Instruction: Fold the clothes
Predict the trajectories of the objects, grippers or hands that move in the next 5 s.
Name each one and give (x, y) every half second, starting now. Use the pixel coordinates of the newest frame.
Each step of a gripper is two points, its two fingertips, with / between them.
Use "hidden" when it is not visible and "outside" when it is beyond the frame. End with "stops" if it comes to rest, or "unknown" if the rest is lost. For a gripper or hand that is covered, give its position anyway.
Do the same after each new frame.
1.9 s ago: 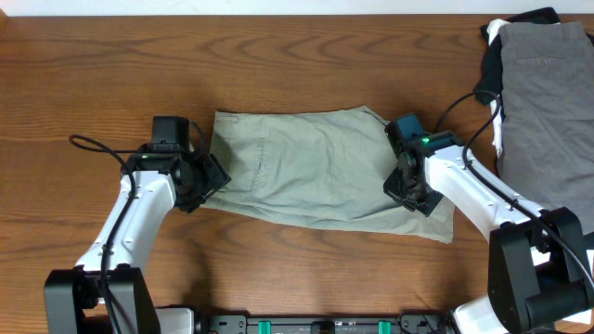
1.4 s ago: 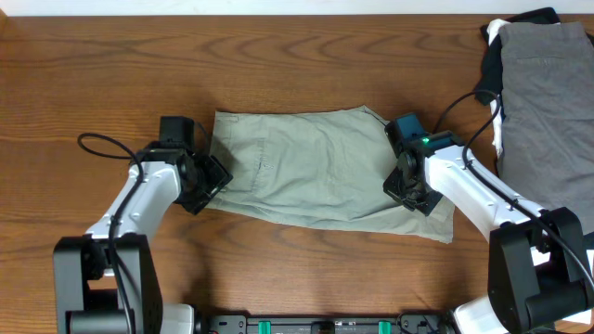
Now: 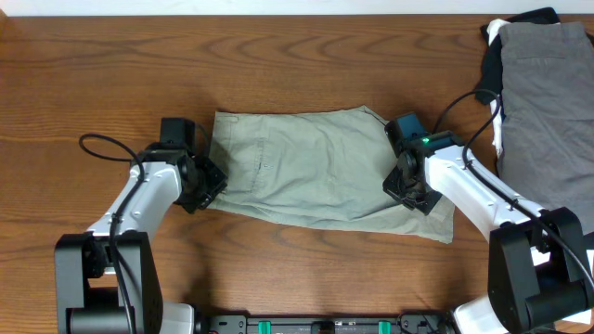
khaki green shorts: (327, 171) (327, 171) (327, 171) (327, 171) (326, 170) (328, 157) (327, 139) (326, 135) (326, 133) (326, 128) (327, 124)
robot's left gripper: (216, 196)/(224, 187) (220, 195)/(221, 194) (222, 194)/(223, 193) (220, 182)/(221, 182) (213, 142)/(214, 141) (220, 78)/(221, 78) (217, 49)/(218, 49) (223, 54)/(225, 53) (199, 36)/(232, 26) (202, 54)/(214, 51) (219, 75)/(226, 73)
robot's right gripper: (406, 201)/(406, 201) (406, 201)/(406, 201) (406, 201)/(406, 201) (407, 195)/(407, 195) (414, 157)/(414, 157) (439, 107)/(439, 107) (441, 49)/(441, 49) (414, 44)/(415, 45) (399, 33)/(440, 39) (423, 33)/(438, 34) (408, 65)/(408, 65)

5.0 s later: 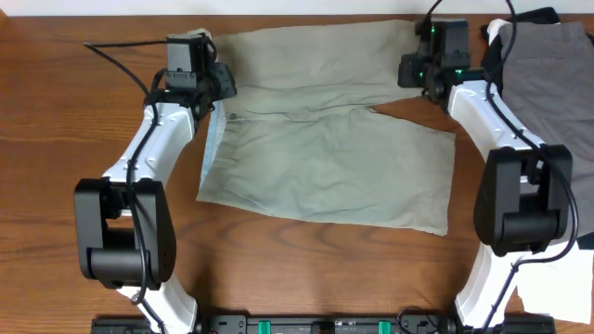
robot's left gripper: (219, 75)/(226, 73) (211, 92)/(217, 90) (211, 110)/(217, 108) (210, 111)/(216, 109) (210, 111)/(216, 109) (210, 111)/(216, 109) (210, 111)/(216, 109) (210, 113)/(216, 111) (210, 114)/(216, 112) (210, 112)/(216, 111) (229, 65)/(231, 65)
robot's right gripper: (408, 65)/(408, 65) (438, 90)/(438, 90) (435, 76)/(435, 76) (422, 74)/(422, 74) (416, 81)/(416, 81) (423, 110)/(423, 110) (429, 121)/(429, 121) (427, 144)/(427, 144) (429, 124)/(429, 124) (431, 103)/(431, 103) (436, 46)/(436, 46)

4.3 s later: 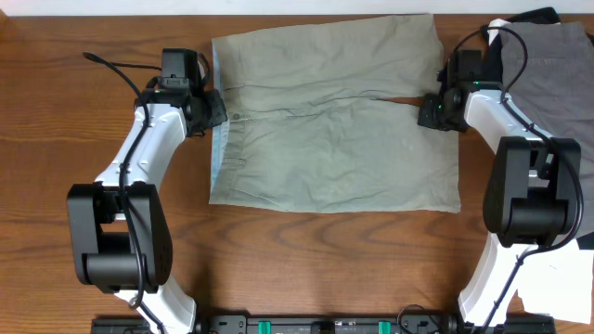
robot's left gripper: (210, 114)/(216, 112) (218, 81)/(220, 80) (240, 71)/(242, 70) (238, 84)/(240, 84) (224, 72)/(226, 72) (211, 91)/(225, 88) (222, 111)/(237, 107) (228, 115)/(243, 111) (232, 117)/(241, 115) (236, 115)/(237, 115) (225, 99)/(226, 99)
robot's right gripper: (430, 119)/(430, 119) (438, 55)/(438, 55) (425, 59)/(425, 59) (428, 84)/(428, 84) (432, 92)/(432, 92) (434, 98)/(461, 101) (426, 106)/(469, 111) stops

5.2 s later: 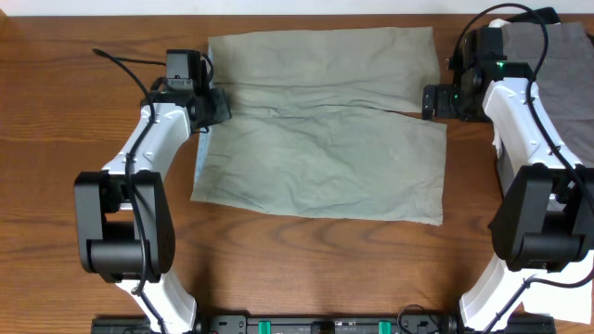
khaki green shorts: (322, 123) (320, 124) (317, 124) (317, 124) (325, 129) (333, 129) stops
robot's left gripper: (217, 108)/(218, 108) (197, 125)/(216, 120) (210, 84)/(217, 82) (229, 97)/(234, 96) (229, 102)/(231, 101) (220, 80)/(221, 80) (203, 94)/(205, 94) (204, 139)/(207, 137) (198, 141)/(215, 132) (202, 147)/(221, 138) (202, 145)/(221, 136)
robot's right gripper: (426, 110)/(469, 113) (425, 109)/(469, 111) (423, 76)/(423, 76) (409, 94)/(409, 94) (427, 101)/(427, 101) (436, 103)/(439, 103) (471, 105)/(478, 107) (464, 181)/(467, 183) (452, 234)/(455, 237) (431, 219)/(469, 248) (424, 213)/(455, 240)

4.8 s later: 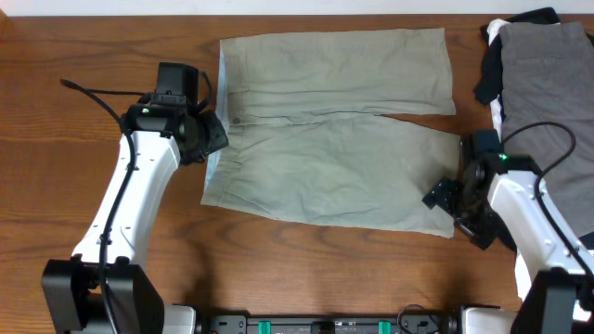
robot's left gripper: (202, 146)/(221, 137) (202, 144)/(221, 135) (202, 145)/(221, 136) (205, 190)/(223, 180) (208, 216)/(228, 200) (209, 210)/(230, 191) (211, 214)/(227, 200) (205, 213)/(228, 196) (203, 208)/(228, 189) (205, 210)/(229, 191) (211, 207)/(224, 197)
robot's right gripper: (433, 208)/(470, 238) (421, 217)/(447, 244) (435, 224)/(436, 225) (435, 220)/(435, 220) stops

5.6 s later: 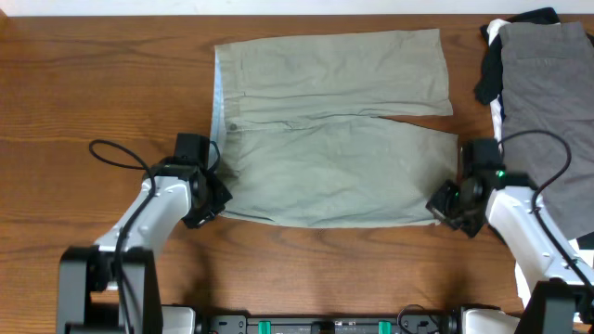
khaki green shorts: (332, 131) (327, 135) (322, 120) (322, 106) (323, 102) (322, 100) (319, 99) (315, 98) stops
robot's left gripper: (217, 208)/(218, 207) (210, 217)/(210, 217) (199, 180)/(200, 180) (198, 122)/(199, 122) (204, 86)/(205, 85) (207, 71)/(208, 71) (205, 78)/(206, 78) (199, 74)/(204, 71) (181, 74)/(205, 63) (202, 110)/(214, 105) (217, 103)/(228, 99)
robot's right gripper: (439, 217)/(439, 217) (452, 209)/(452, 209) (462, 168)/(462, 168) (468, 103)/(468, 103) (457, 66)/(457, 66) (438, 52)/(438, 52) (422, 46)/(422, 46) (412, 58)/(431, 62) (411, 35)/(452, 37) (418, 83)/(418, 83) (405, 110)/(405, 110)

